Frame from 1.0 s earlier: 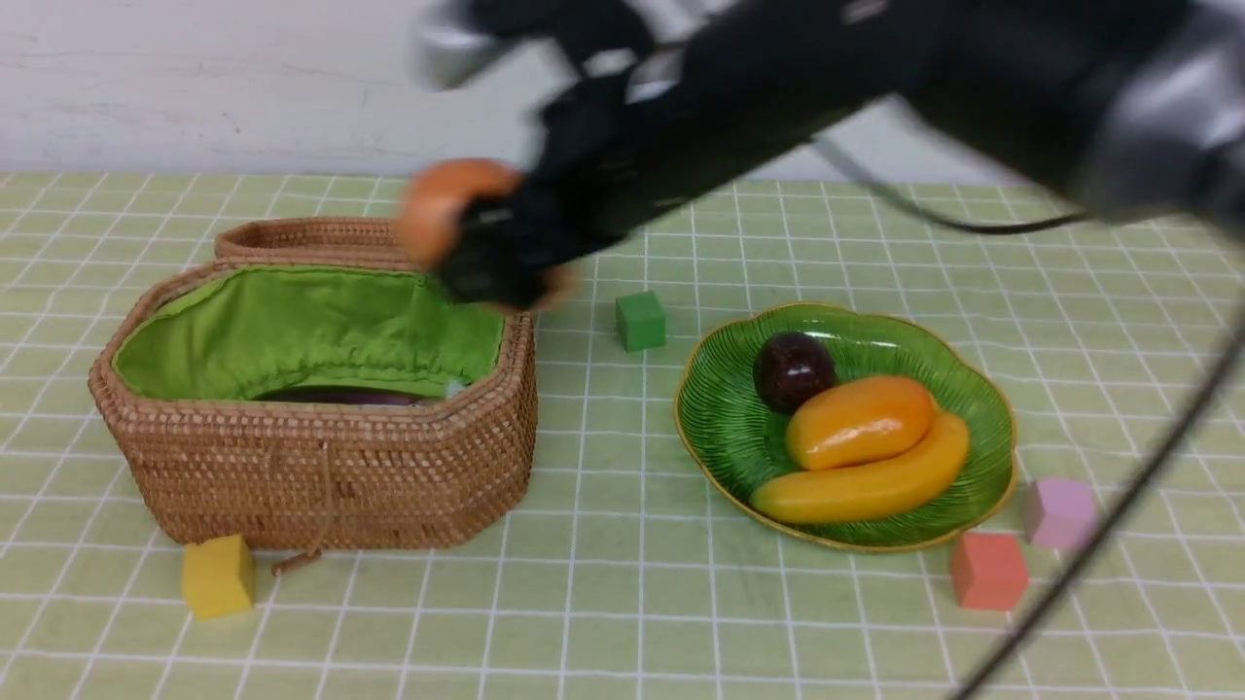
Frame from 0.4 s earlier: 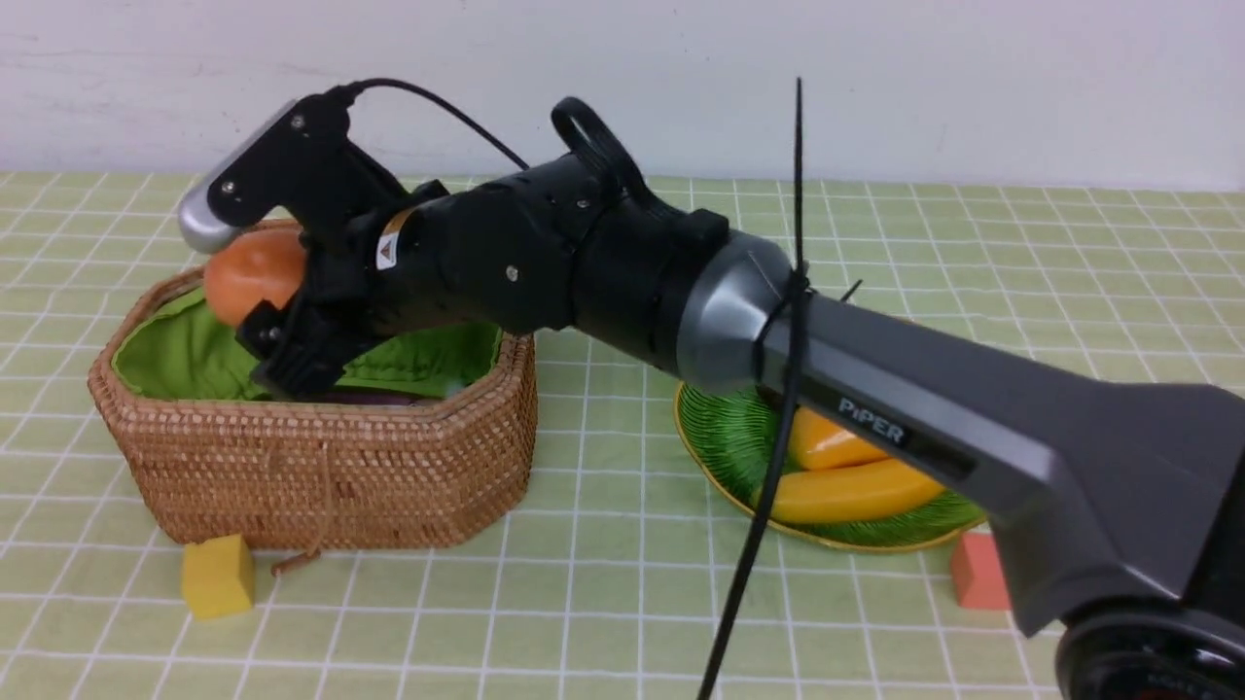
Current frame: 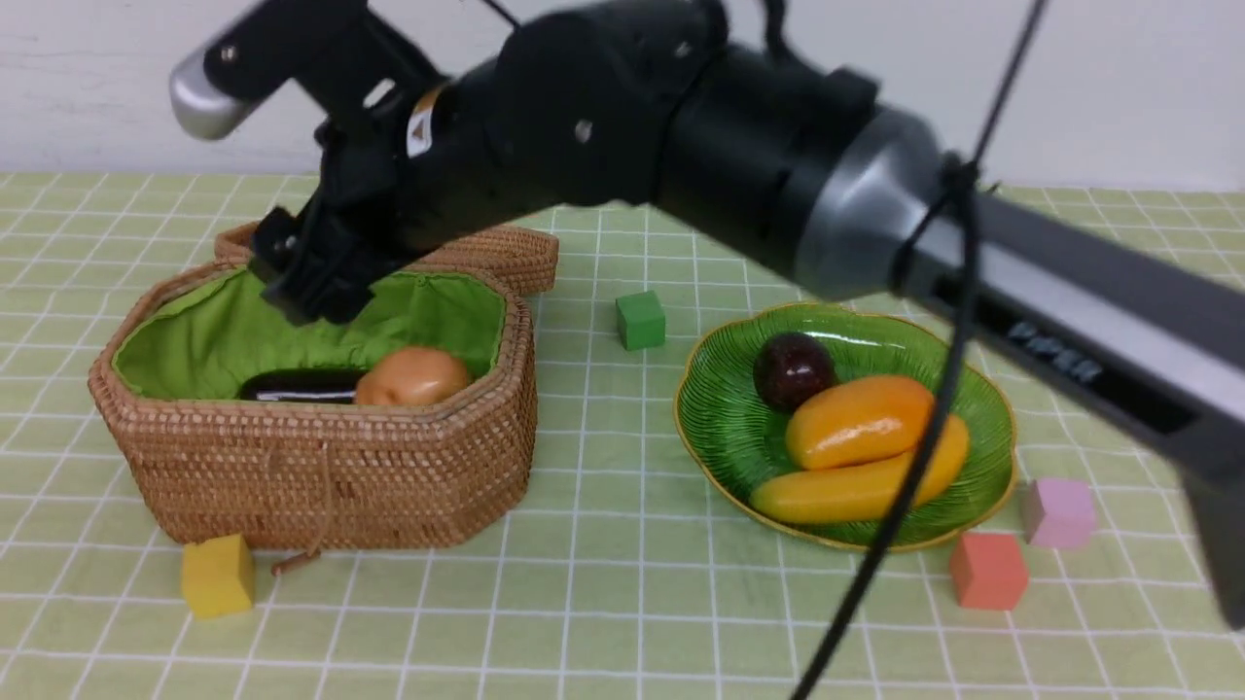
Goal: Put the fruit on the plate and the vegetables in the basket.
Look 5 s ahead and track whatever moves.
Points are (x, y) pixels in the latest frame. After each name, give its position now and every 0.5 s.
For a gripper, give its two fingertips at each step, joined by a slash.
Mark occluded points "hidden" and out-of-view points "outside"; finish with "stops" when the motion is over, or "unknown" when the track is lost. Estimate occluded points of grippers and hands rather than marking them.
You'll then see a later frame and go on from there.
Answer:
robot's left gripper: outside (3, 529)/(3, 529) outside outside outside outside outside outside outside outside outside
robot's right gripper: (269, 269)/(351, 188) (607, 163)/(626, 151) (1051, 580)/(1051, 580) (1160, 672)/(1161, 671) outside outside stops

